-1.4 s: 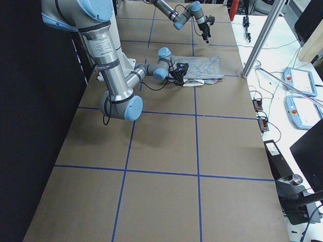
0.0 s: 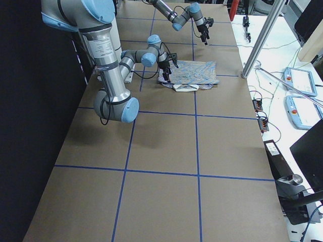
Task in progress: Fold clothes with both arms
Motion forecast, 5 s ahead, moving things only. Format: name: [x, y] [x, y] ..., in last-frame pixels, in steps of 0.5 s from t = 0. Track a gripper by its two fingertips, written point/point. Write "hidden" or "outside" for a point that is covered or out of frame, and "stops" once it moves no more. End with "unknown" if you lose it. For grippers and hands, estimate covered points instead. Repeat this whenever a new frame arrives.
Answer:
robot's right gripper: [170, 75]/[169, 83] [162, 76]/[163, 81] [160, 77]/[161, 79] [162, 77]/[162, 77] [161, 81]/[161, 82] [155, 85]/[155, 85] [156, 82]/[156, 85] [170, 75]/[171, 82] [176, 77]/[178, 83] [176, 81]/[177, 87] [178, 85]/[180, 91]

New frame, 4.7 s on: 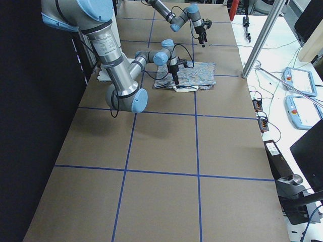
striped shirt: [185, 75] [185, 75] [185, 75] [185, 75] [185, 75] [185, 75] [187, 78] [189, 81] stops
robot's right gripper: [176, 83]/[178, 88] [181, 90]/[184, 96] [185, 94]/[188, 100] [191, 80]/[193, 86] [194, 76]/[196, 82] [192, 80]/[194, 85] [192, 82]/[194, 87] [196, 90]/[199, 94] [202, 98]/[206, 102] [204, 92]/[209, 97] [209, 86]/[212, 91]

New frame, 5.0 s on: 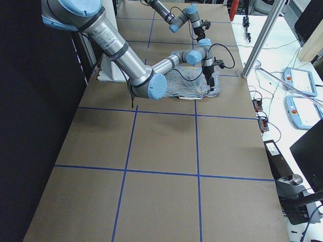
robot's left gripper: [205, 45]/[202, 49] [205, 45]/[202, 49] [205, 44]/[202, 49] [203, 45]/[201, 49] [189, 51]/[188, 53] [173, 54]/[174, 55] [167, 57]/[169, 58] [165, 62]/[168, 63] [165, 65]/[167, 66] [165, 66]/[166, 67] [164, 68]/[164, 68]
robot's right gripper: [209, 86]/[212, 91] [209, 92]/[213, 97] [216, 102]/[222, 107] [215, 98]/[220, 104] [194, 86]/[196, 96] [175, 76]/[173, 87] [173, 69]/[168, 80] stops

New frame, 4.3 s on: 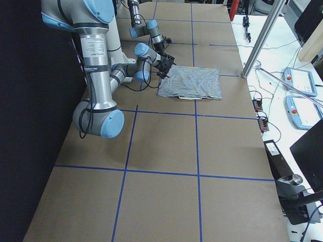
striped shirt: [190, 83] [189, 82] [188, 81] [187, 80] [184, 78] stops
robot's left gripper: [165, 66]/[166, 67] [164, 67]/[165, 68] [164, 68]/[164, 68] [163, 61]/[163, 61] [161, 59]/[161, 59] [161, 59]/[161, 59] [160, 59]/[160, 59] [159, 59]/[159, 59] stops
robot's right gripper: [175, 66]/[169, 77] [175, 66]/[169, 78] [174, 67]/[168, 78] [171, 67]/[165, 78] [164, 72]/[158, 81] [163, 73]/[156, 80] [164, 74]/[157, 80] [163, 77]/[157, 83] [163, 79]/[157, 85] stops

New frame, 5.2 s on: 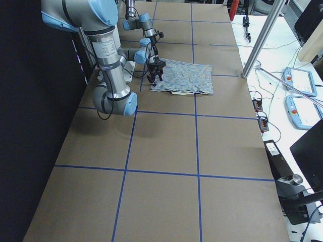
striped shirt: [183, 78] [183, 78] [182, 78] [178, 75] [173, 72] [173, 72] [173, 72] [174, 73] stops
robot's left gripper: [158, 61]/[158, 61] [158, 61]/[158, 61] [158, 61]/[158, 61] [158, 60]/[158, 60] [155, 48]/[155, 48] [153, 40]/[153, 40] [168, 45]/[168, 45] [181, 50]/[181, 50] [186, 57]/[186, 57] stops
robot's right gripper: [161, 81]/[155, 86] [160, 82]/[155, 87] [159, 83]/[157, 85] [158, 78]/[158, 79] [155, 66]/[155, 66] [151, 61]/[151, 62] [164, 65]/[163, 65] [177, 72]/[176, 73] [180, 76]/[179, 77] [182, 78]/[182, 78] [185, 80]/[185, 80]

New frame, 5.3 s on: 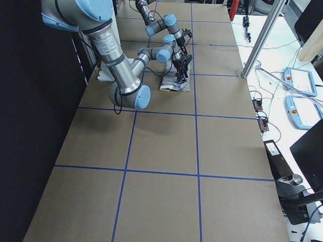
robot's left gripper: [187, 57]/[187, 58] [191, 45]/[190, 49] [191, 42]/[190, 47] [191, 42]/[190, 47] [191, 43]/[190, 47] [186, 50]/[186, 55] [185, 59]/[186, 65] [187, 61]/[188, 67] [197, 57]/[198, 63] [204, 47]/[203, 53] [203, 45]/[202, 50]
robot's right gripper: [187, 78]/[185, 81] [185, 70]/[182, 77] [178, 73]/[176, 79] [184, 78]/[183, 85] [202, 86]/[202, 92] [211, 86]/[212, 93] [211, 83]/[212, 90] [211, 83]/[212, 90] [207, 81]/[209, 89] [196, 73]/[196, 81] [188, 80]/[188, 84]

